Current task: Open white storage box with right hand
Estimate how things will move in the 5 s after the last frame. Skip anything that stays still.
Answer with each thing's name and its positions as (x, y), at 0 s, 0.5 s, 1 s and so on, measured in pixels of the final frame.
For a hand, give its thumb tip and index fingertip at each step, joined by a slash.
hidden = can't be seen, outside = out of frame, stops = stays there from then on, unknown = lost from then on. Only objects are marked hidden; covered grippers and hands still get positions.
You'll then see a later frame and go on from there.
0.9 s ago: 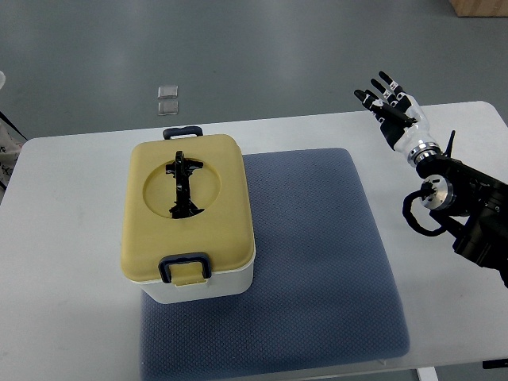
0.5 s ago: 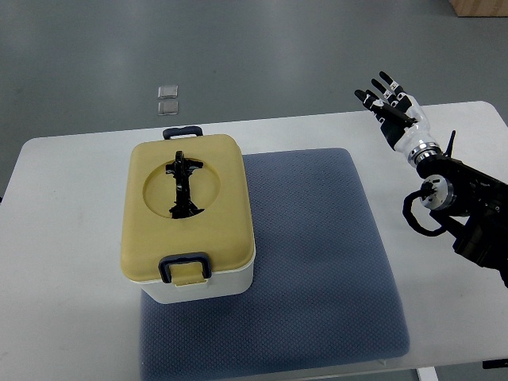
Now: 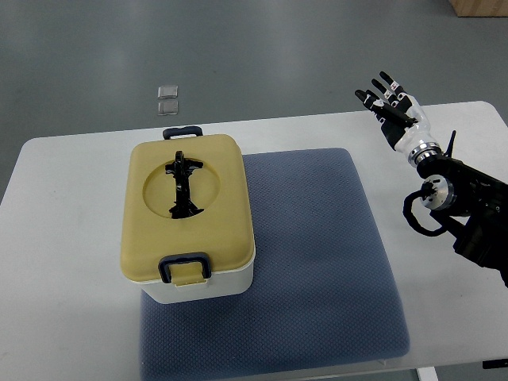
yellow box lid with black handle: (187, 205) (187, 205) (187, 205) (187, 205) (187, 205) (187, 205) (187, 205) (185, 204) (183, 203) (179, 178) (233, 129)
white and black robot hand: (358, 94)/(381, 73) (339, 79)/(352, 44) (320, 64)/(324, 14) (265, 94)/(231, 34) (217, 154)/(145, 107) (205, 191)/(130, 168) (203, 190)/(150, 184) (197, 190)/(156, 190) (192, 190)/(163, 195) (189, 164)/(163, 170) (246, 114)/(221, 114)

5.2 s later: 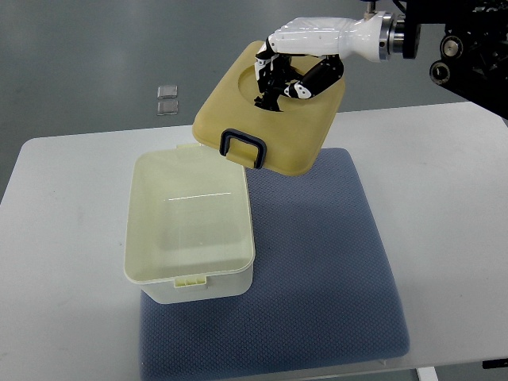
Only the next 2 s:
yellow box lid with black handle: (271, 107) (322, 157) (320, 191) (317, 202) (315, 212)
white and black robot hand: (287, 92)/(263, 88) (337, 144)/(317, 140) (335, 179)/(315, 175) (322, 180)/(298, 155) (310, 182)/(282, 136)

